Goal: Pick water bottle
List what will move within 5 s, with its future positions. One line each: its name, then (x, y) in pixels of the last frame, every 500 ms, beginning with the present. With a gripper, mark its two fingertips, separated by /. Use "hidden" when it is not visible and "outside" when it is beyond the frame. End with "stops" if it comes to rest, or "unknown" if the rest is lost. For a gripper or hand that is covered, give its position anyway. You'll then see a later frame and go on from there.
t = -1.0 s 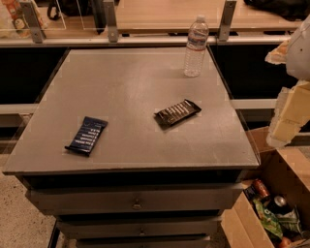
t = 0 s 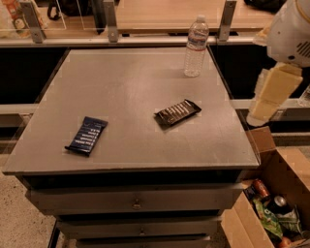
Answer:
robot gripper: (254, 123)/(258, 95) (233, 97)/(238, 71) (229, 77)/(236, 54) (229, 62)/(236, 43) (227, 56)/(232, 39) (218, 54)/(224, 37) (213, 54)/(219, 38) (209, 55)/(214, 39) (202, 55)/(208, 39) (195, 57)/(201, 41) (187, 60)/(193, 43)

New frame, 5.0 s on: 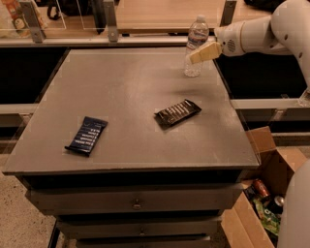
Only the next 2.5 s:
clear plastic water bottle: (196, 47) (196, 47) (196, 47) (196, 47) (195, 46) (205, 41)
robot gripper: (187, 60)/(193, 43) (183, 63)/(188, 46) (180, 60)/(188, 44) (178, 54)/(187, 42) (180, 47)/(187, 43) (190, 42)/(197, 38)

